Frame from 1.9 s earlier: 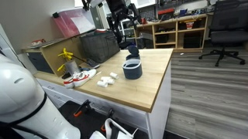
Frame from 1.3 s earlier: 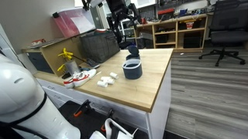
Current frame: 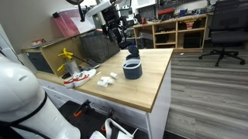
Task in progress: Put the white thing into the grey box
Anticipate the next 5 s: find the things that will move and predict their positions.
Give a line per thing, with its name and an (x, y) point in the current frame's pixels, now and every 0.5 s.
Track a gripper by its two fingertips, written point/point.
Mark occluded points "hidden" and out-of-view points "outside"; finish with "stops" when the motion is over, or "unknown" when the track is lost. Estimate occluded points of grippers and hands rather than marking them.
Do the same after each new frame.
gripper: (126, 38)/(113, 42) (117, 46)/(106, 48) (115, 53)/(103, 56) (115, 54)/(104, 57) (115, 66)/(104, 68) (112, 70)/(101, 72) (112, 71)/(102, 73) (112, 71)/(102, 74) (116, 69)/(107, 73) (117, 71)/(107, 75) (119, 72)/(113, 75)

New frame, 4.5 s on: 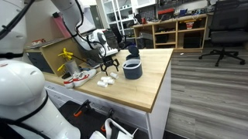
small white cylinder: (114, 75) (115, 75) (116, 75) (116, 72) (120, 64) (123, 59) (127, 62) (129, 65) (129, 67) stops
gripper: (117, 71)/(108, 75) (119, 72)/(113, 75) (118, 76)/(115, 77) (118, 73)/(115, 74) (121, 62)/(118, 63) (127, 57)/(124, 58) (132, 60)/(129, 61) (132, 65)/(126, 67) (130, 60)/(120, 63) (121, 52)/(111, 57) (114, 55)/(104, 58)

